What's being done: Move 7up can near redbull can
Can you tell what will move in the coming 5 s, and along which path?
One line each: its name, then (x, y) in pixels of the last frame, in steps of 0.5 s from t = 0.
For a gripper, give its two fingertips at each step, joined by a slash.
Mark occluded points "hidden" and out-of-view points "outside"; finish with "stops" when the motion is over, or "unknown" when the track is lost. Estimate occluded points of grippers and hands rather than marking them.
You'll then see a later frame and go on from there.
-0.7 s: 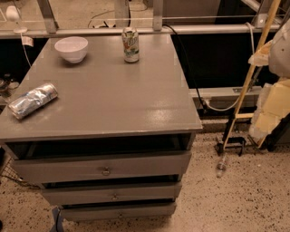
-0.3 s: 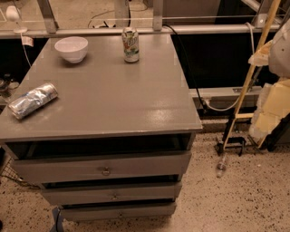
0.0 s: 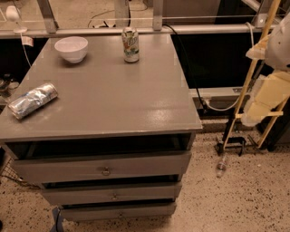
green and white 7up can: (130, 45) (130, 45) (130, 45) (130, 45) (130, 45) (130, 45) (130, 45) (130, 45) (130, 45) (129, 45) (124, 45)
robot gripper: (246, 122)/(247, 55) (220, 92)/(229, 38) (193, 65)/(204, 23) (178, 64)/(189, 25) (157, 61)/(171, 27) (137, 58)/(154, 27) (124, 54)/(141, 26) (119, 53)/(135, 26) (113, 52)/(129, 26) (110, 50)/(123, 27) (110, 46)/(118, 31)

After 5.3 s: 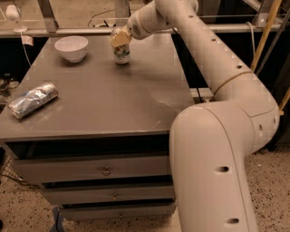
green and white 7up can: (121, 46) (118, 46) (116, 47) (102, 56) (86, 66) (75, 70) (68, 74) (67, 76) (65, 77) stops
robot gripper: (111, 43)/(114, 33) (109, 46)/(111, 33) (106, 48)/(108, 33) (92, 58)/(93, 41) (77, 68)/(77, 50) (66, 71)/(66, 53) (59, 74)/(60, 56) (57, 76)/(58, 58) (55, 77)/(56, 58) (54, 80)/(55, 58) (57, 86)/(53, 54)

